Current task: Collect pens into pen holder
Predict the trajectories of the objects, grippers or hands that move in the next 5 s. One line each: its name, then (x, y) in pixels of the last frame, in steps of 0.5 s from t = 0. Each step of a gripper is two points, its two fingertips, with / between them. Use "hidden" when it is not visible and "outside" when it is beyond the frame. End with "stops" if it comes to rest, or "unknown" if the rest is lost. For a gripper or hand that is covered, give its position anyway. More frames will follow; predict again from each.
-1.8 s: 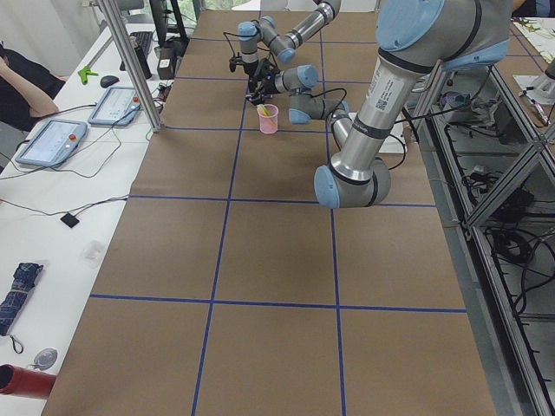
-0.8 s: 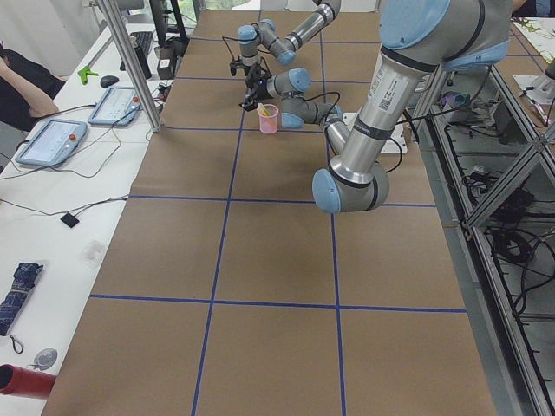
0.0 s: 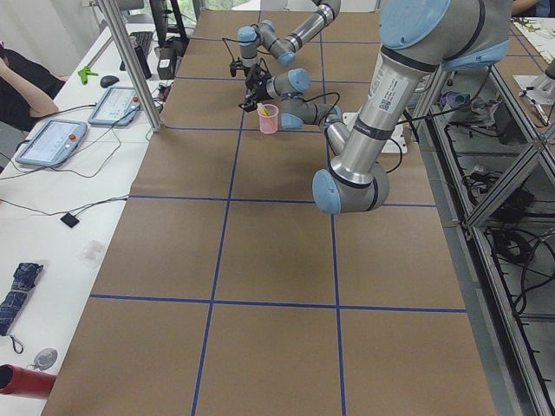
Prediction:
purple pen: hidden hidden hidden hidden hidden (245, 85) (239, 74) (237, 74) (241, 83) (247, 88) (253, 94)
robot's left gripper: (240, 105)/(247, 88) (240, 106)/(247, 89) (240, 107)/(247, 89) (240, 107)/(247, 89) (240, 107)/(247, 90) (230, 116)/(237, 98) (215, 141)/(221, 122) (208, 164)/(215, 145) (198, 172)/(205, 152) (195, 180)/(201, 160) (194, 183)/(201, 163)
robot's right gripper: (256, 100)/(256, 94) (255, 100)/(256, 95) (255, 100)/(255, 96) (254, 99)/(254, 97) (251, 95)/(251, 93) (240, 83)/(240, 82) (232, 70)/(232, 69) (227, 67)/(226, 66) (238, 81)/(237, 80) (246, 89)/(244, 88) (251, 95)/(249, 93)

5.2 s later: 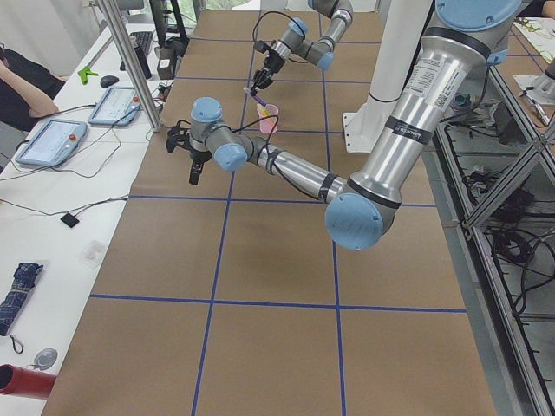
purple pen: (255, 96) (261, 103) (265, 108) (268, 114) (268, 115) stops
robot's left gripper: (195, 184)/(201, 164) (195, 186)/(201, 166) (195, 189)/(201, 169) (194, 189)/(200, 169) (193, 189)/(199, 168) (186, 193)/(195, 173) (173, 206)/(187, 187) (163, 211)/(182, 193) (177, 246)/(197, 223) (211, 289)/(227, 262) (218, 302)/(233, 274)
robot's right gripper: (253, 97)/(252, 96) (260, 103)/(258, 101) (263, 106)/(261, 105) (264, 106)/(259, 101) (267, 105)/(259, 97) (259, 100)/(252, 92) (242, 76)/(235, 66) (240, 43)/(231, 32) (252, 27)/(245, 19) (257, 26)/(250, 17) (264, 24)/(259, 16)

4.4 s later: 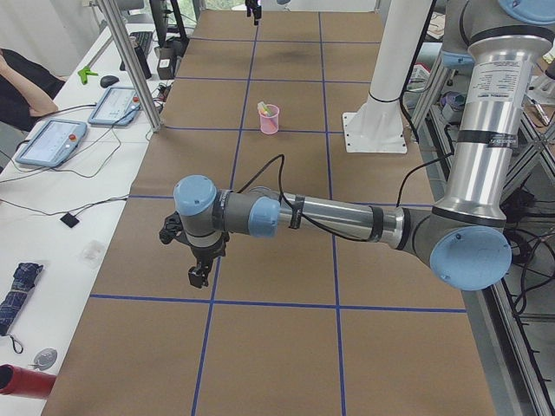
robot's left gripper: (205, 283)/(221, 256) (217, 300)/(232, 272) (220, 305)/(234, 276) (224, 305)/(235, 274) (224, 303)/(232, 271) (225, 303)/(232, 271) (226, 306)/(233, 274) (232, 316)/(239, 283) stops
robot's right gripper: (256, 26)/(249, 18) (262, 26)/(257, 17) (267, 19)/(265, 13) (272, 15)/(271, 10) (273, 7)/(272, 3) stops

